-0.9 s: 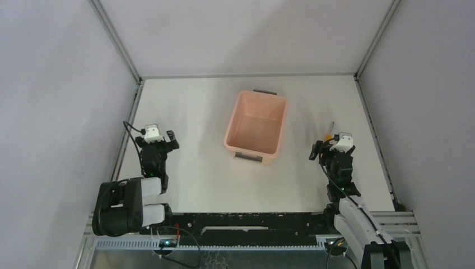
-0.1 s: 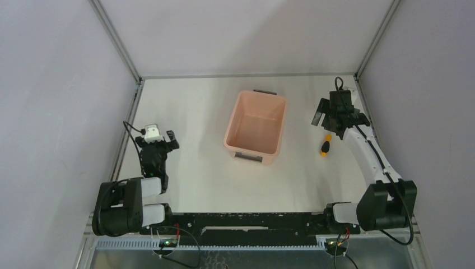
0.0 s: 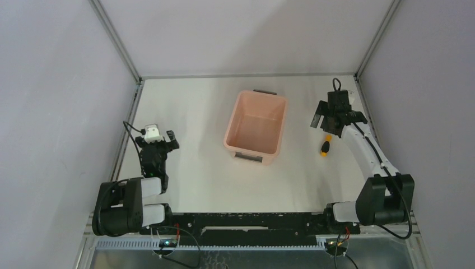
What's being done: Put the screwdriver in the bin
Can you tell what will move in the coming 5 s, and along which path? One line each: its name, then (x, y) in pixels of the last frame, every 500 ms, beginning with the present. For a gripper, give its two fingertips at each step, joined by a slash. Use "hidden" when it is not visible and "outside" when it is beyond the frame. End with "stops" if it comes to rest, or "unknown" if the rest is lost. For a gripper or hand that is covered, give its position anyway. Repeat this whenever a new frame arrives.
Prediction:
screwdriver with orange and black handle: (327, 140) (327, 139) (326, 139) (335, 129) (306, 106) (277, 114) (263, 125) hidden hidden (260, 138) (260, 138)
right gripper: (313, 126)/(324, 129) (317, 138)/(325, 140) (320, 149)/(326, 150) (328, 140)/(334, 142) (301, 118)/(307, 119) (272, 126)/(279, 126) (258, 142)/(264, 142) (259, 144)/(267, 145) (269, 128)/(280, 130) (291, 116)/(304, 119) (330, 118)/(341, 123)

